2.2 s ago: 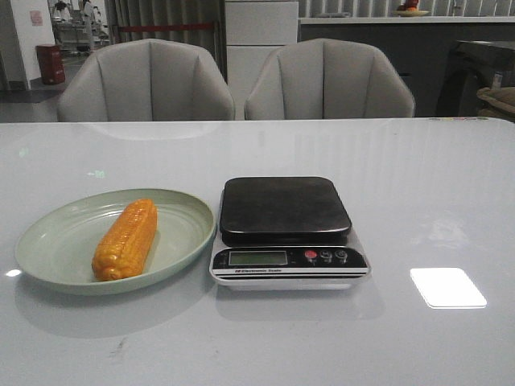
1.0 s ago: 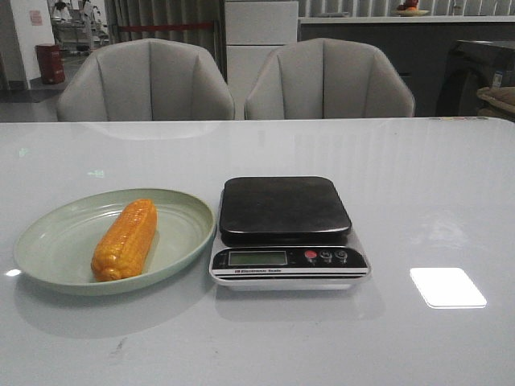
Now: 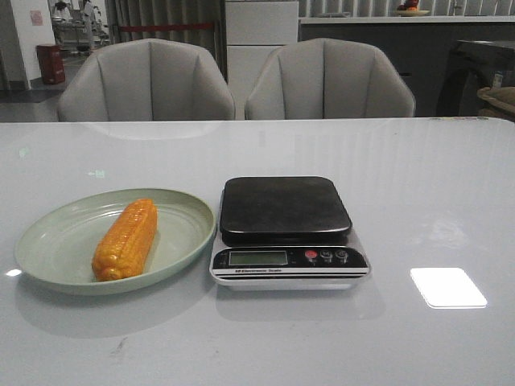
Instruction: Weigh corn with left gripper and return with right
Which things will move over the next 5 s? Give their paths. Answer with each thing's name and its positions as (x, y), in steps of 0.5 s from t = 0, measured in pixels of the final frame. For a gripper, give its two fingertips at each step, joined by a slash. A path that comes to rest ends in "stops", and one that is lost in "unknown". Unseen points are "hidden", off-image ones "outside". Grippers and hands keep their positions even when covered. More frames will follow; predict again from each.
orange corn cob: (126, 240) (126, 240) (127, 240) (144, 225) (220, 166) (272, 188) (286, 194) stops
robot's left gripper: outside outside/(21, 149) (88, 228)/(148, 237) (126, 270)/(155, 274) (218, 194)/(246, 194) (273, 223)/(311, 224) (268, 188)/(309, 189) (178, 114)/(220, 112) outside outside outside

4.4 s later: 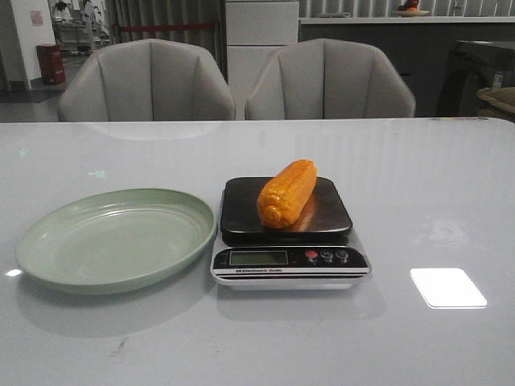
orange corn cob: (286, 194) (286, 194) (286, 194) (286, 194) (286, 194) (286, 194) (285, 191) (282, 187) (252, 178) (146, 170) (122, 226)
robot's right gripper: outside outside outside outside outside (316, 60)/(384, 81) (267, 134)/(329, 147) (256, 200)/(310, 212) (237, 185)/(278, 193) (107, 176)/(156, 187) (83, 244)/(137, 255)

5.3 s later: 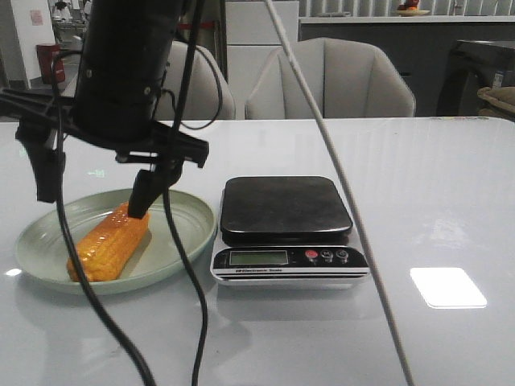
robot's right gripper: (54, 210)/(125, 224) (175, 55)/(242, 60) outside outside outside outside outside stops

